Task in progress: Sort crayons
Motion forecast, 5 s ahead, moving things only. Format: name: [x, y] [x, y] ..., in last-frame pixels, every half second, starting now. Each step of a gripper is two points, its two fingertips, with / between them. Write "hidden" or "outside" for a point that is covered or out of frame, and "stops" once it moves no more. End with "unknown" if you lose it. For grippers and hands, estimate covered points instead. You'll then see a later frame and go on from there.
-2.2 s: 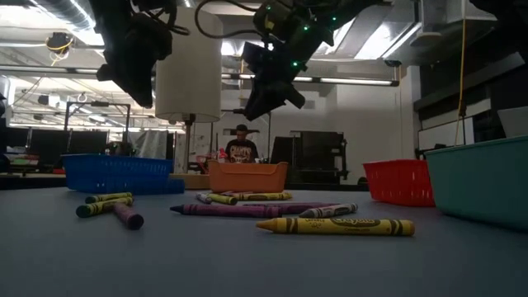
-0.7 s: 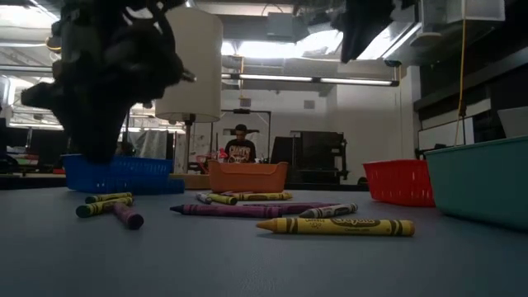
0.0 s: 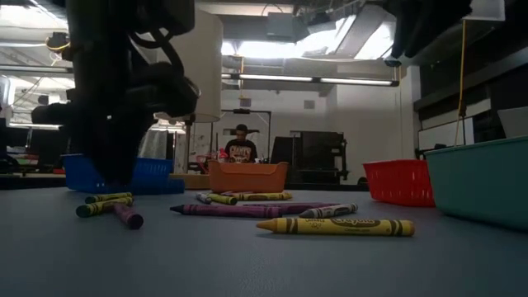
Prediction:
green crayon: [109, 198] [109, 198] [109, 198] [111, 198] [113, 197] [119, 172] [124, 146] hidden hidden hidden hidden
robot's left gripper: [112, 186]/[123, 186] [108, 198]/[118, 198] [108, 198]/[119, 198] [106, 207]/[117, 209] [107, 212]/[110, 212] [112, 183]/[113, 183] [139, 129]/[139, 129] [139, 117]/[140, 118] [140, 118]/[144, 120] [141, 118]/[147, 120] [144, 118]/[150, 120]
robot's right gripper: [406, 57]/[394, 57] [364, 75]/[356, 77] [336, 94]/[327, 98] [329, 47]/[316, 62] [318, 21]/[308, 37] [293, 71]/[291, 76] [286, 127]/[285, 126] [270, 165]/[269, 161] [270, 175]/[269, 170] [273, 201]/[271, 196] [274, 207]/[272, 201]

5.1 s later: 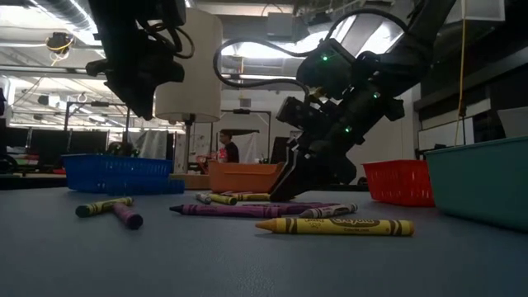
yellow crayon: [259, 196] [261, 197] [275, 175] [302, 120] [462, 106] [508, 137] hidden hidden hidden hidden hidden
robot's left gripper: [144, 118]/[150, 120] [146, 119]/[152, 120] [146, 119]/[152, 120] [146, 119]/[152, 120] [147, 120]/[153, 121] [126, 127]/[130, 126] [42, 80]/[35, 67] outside outside outside outside
robot's right gripper: [274, 207]/[272, 202] [274, 206]/[273, 204] [277, 192]/[276, 192] [313, 123]/[311, 123] [479, 105]/[473, 107] [522, 134]/[515, 136] outside/[501, 138] stops

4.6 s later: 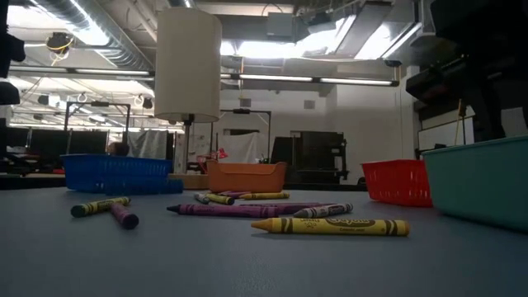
gray crayon: hidden hidden hidden hidden hidden [54, 201] [128, 171] [233, 129] [259, 128] [244, 145] hidden
robot's left gripper: outside outside outside outside outside [53, 204]/[53, 204] [140, 181]/[140, 181] [265, 113]/[265, 113] [278, 113]/[278, 113] [257, 138]/[259, 139] [251, 144]/[255, 145]
robot's right gripper: outside/[499, 138] outside/[498, 138] outside/[499, 138] outside/[499, 138] outside/[499, 138] outside/[499, 138] outside/[498, 138] outside/[498, 138] outside/[498, 138] outside/[498, 138] [517, 86]/[480, 97]

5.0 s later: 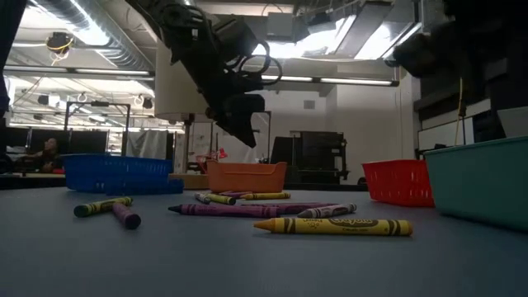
yellow crayon: [266, 196] [266, 196] [266, 196] [266, 196] [266, 196] [266, 196] [266, 196] [265, 196] [272, 195] [329, 141] [386, 87]
robot's left gripper: [251, 144]/[255, 145] [251, 144]/[255, 145] [248, 120]/[251, 119] [217, 100]/[219, 96] [169, 74]/[165, 65] [158, 63]/[152, 53] [161, 64]/[155, 54] [161, 64]/[156, 54] stops
robot's right gripper: [517, 86]/[480, 97] [370, 72]/[353, 71] [321, 124]/[312, 122] [291, 161]/[284, 156] [281, 183]/[275, 176] [285, 197]/[278, 192] [287, 203]/[282, 198] [286, 202]/[285, 202] [292, 195]/[291, 194] [309, 141]/[307, 141] [408, 98]/[403, 99]

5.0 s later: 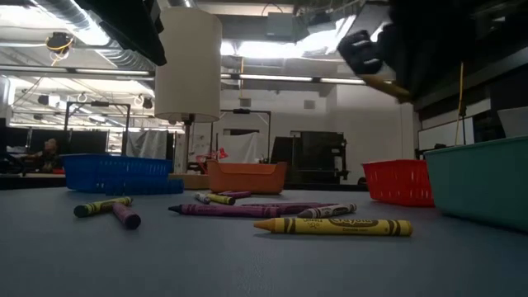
yellow crayon: [386, 87] [502, 123] hidden hidden hidden hidden hidden hidden hidden hidden hidden
green crayon: [103, 206] [103, 206] [103, 206] [103, 206] [103, 206] [102, 206] [101, 206] [101, 206] [94, 205] [103, 190] [125, 159]
robot's left gripper: [164, 65]/[160, 55] [164, 65]/[160, 55] [164, 65]/[160, 55] [156, 86]/[165, 75] [126, 153]/[139, 148] [123, 185]/[137, 183] [106, 208]/[120, 208] [105, 208]/[119, 208] [109, 208]/[115, 208] [120, 199]/[121, 199] [164, 143]/[164, 143]
robot's right gripper: [408, 98]/[403, 99] outside outside outside outside outside outside stops

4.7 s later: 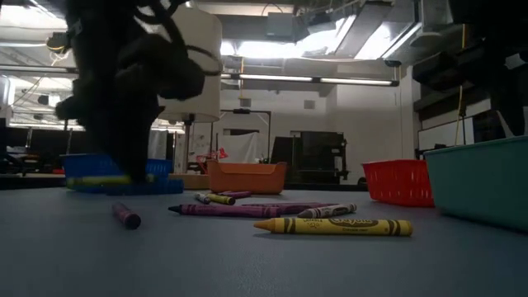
green crayon: [111, 180] [134, 145] [149, 118] [135, 124] hidden hidden hidden hidden hidden hidden hidden
robot's left gripper: [135, 182]/[135, 182] [166, 126]/[166, 126] [161, 125]/[161, 125] [146, 128]/[147, 129] [117, 148]/[120, 152] [132, 151]/[135, 155] [134, 151]/[137, 155] [136, 151]/[139, 155] [136, 151]/[140, 155] stops
robot's right gripper: outside/[526, 134] outside [448, 60]/[422, 65] [346, 54]/[331, 53] [314, 102]/[303, 101] [303, 170]/[291, 165] [303, 204]/[291, 196] [298, 202]/[287, 195] [301, 215]/[290, 206] [302, 216]/[292, 209] [299, 213]/[296, 211]

